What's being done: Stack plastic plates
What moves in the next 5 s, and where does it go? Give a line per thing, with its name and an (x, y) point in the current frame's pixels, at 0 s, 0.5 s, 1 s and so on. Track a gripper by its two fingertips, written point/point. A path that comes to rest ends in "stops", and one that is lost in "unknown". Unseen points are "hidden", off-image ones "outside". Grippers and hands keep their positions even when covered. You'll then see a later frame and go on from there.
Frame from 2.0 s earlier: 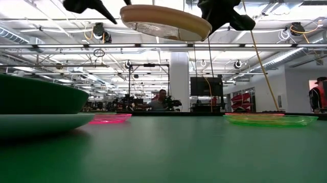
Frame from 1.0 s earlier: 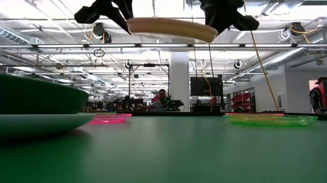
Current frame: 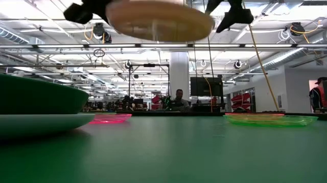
beige plastic plate: (160, 21) (73, 24) (28, 45) (18, 67) hidden hidden hidden hidden hidden hidden hidden
robot's left gripper: (121, 32)/(124, 30) (52, 18)/(54, 16) (42, 32)/(40, 30) (38, 62)/(35, 61) (44, 72)/(41, 71) (49, 70)/(48, 69) (89, 55)/(90, 53) (100, 59)/(101, 57) (108, 55)/(110, 53) (116, 51)/(118, 48) (117, 51)/(119, 49)
robot's right gripper: (206, 16)/(216, 32) (231, 24)/(233, 34) (231, 23)/(234, 34) (223, 10)/(233, 25) outside/(227, 10) (223, 2)/(237, 18) (240, 16)/(252, 31) (262, 33)/(271, 40) (270, 59)/(273, 62) (295, 90)/(304, 95) (288, 105)/(297, 109)

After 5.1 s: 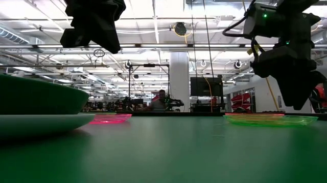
translucent green plate: (271, 120) (271, 120) (254, 120) (238, 117) (220, 101) (197, 70) (180, 51) (171, 41) (171, 43) (170, 43) (157, 42)
robot's left gripper: (117, 51)/(119, 49) (118, 51)/(120, 49) (118, 52)/(120, 49) (118, 52)/(120, 49) (122, 54)/(123, 52) (123, 53)/(125, 51) (128, 30)/(140, 16) (132, 40)/(146, 27) (142, 41)/(147, 37) (144, 40)/(145, 40) (128, 39)/(128, 39)
robot's right gripper: (286, 106)/(295, 109) (288, 118)/(295, 120) (277, 116)/(277, 116) (256, 106)/(256, 106) (252, 103)/(252, 103) (229, 83)/(229, 83) (203, 56)/(203, 56) (200, 52)/(200, 52) (200, 54)/(200, 54) (197, 50)/(202, 59) (197, 37)/(209, 60)

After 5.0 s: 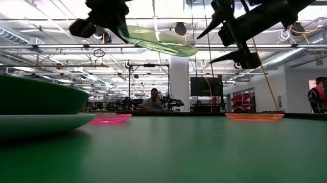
translucent green plate: (157, 42) (58, 40) (20, 49) hidden hidden hidden hidden hidden hidden hidden hidden
robot's left gripper: (128, 39)/(128, 39) (55, 32)/(55, 32) (29, 38)/(29, 38) (29, 45)/(27, 44) (29, 60)/(26, 59) (46, 60)/(36, 53) (82, 51)/(82, 46) (88, 74)/(94, 70) (91, 87)/(95, 84) (88, 90)/(93, 87) (81, 100)/(91, 95)
robot's right gripper: (197, 37)/(209, 60) (204, 24)/(212, 47) (208, 14)/(216, 40) outside/(212, 26) (206, 7)/(214, 31) (226, 48)/(241, 66) (232, 57)/(249, 73) (239, 57)/(255, 75) (256, 47)/(267, 70) (263, 43)/(269, 68) (243, 51)/(254, 71)

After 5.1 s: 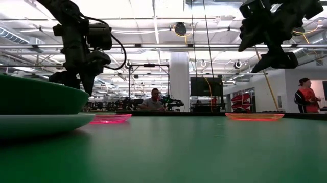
translucent pink plate: (104, 118) (104, 118) (104, 118) (107, 118) (118, 114) (133, 94) (144, 58) (132, 22) (64, 23) (47, 24) (30, 25)
robot's left gripper: (81, 100)/(90, 96) (75, 108)/(85, 105) (75, 116)/(85, 112) (75, 120)/(80, 118) (89, 117)/(89, 117) (116, 90)/(116, 90) (125, 58)/(125, 58) (121, 33)/(121, 33) (87, 35)/(87, 35) (73, 33)/(73, 33) (63, 35)/(63, 35)
robot's right gripper: (238, 50)/(251, 70) (228, 47)/(241, 66) (223, 43)/(236, 63) (223, 43)/(236, 63) (222, 44)/(235, 63) (224, 43)/(236, 63) (227, 40)/(238, 62) (228, 39)/(239, 61) (230, 37)/(241, 59) (227, 38)/(239, 60) (224, 30)/(236, 53)

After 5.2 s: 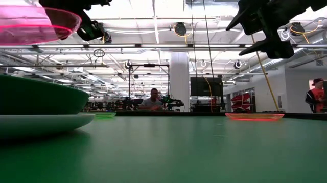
translucent pink plate: (23, 25) (28, 49) (20, 70) hidden hidden hidden hidden hidden hidden hidden hidden
robot's left gripper: (62, 37)/(62, 37) (68, 46)/(68, 46) (56, 66)/(55, 65) (54, 76)/(41, 71) (68, 77)/(54, 71) (71, 85)/(59, 82) (54, 85)/(40, 80) (64, 87)/(60, 86) (45, 92)/(40, 91) (92, 79)/(91, 78) (105, 83)/(107, 82)

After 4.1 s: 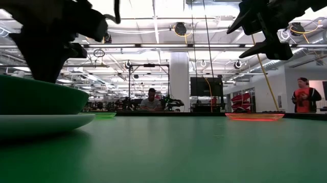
translucent green plate: (97, 115) (97, 115) (97, 115) (97, 115) (97, 115) (97, 115) (97, 115) (108, 106) (119, 97) (117, 65) (99, 40)
robot's left gripper: (47, 90)/(43, 89) (97, 80)/(97, 79) (104, 83)/(106, 82) (94, 87)/(100, 86) (91, 94)/(96, 93) (88, 107)/(95, 105) (85, 116)/(91, 115) (92, 116)/(92, 116) (104, 91)/(104, 91) (106, 64)/(106, 64) (92, 43)/(92, 43)
robot's right gripper: (227, 32)/(239, 55) (225, 28)/(237, 51) (226, 29)/(239, 52) (232, 49)/(250, 67) (229, 52)/(246, 68) (233, 54)/(250, 71) (234, 53)/(249, 70) (230, 51)/(244, 67) (252, 76)/(273, 86) (254, 78)/(274, 86) (254, 79)/(274, 88)

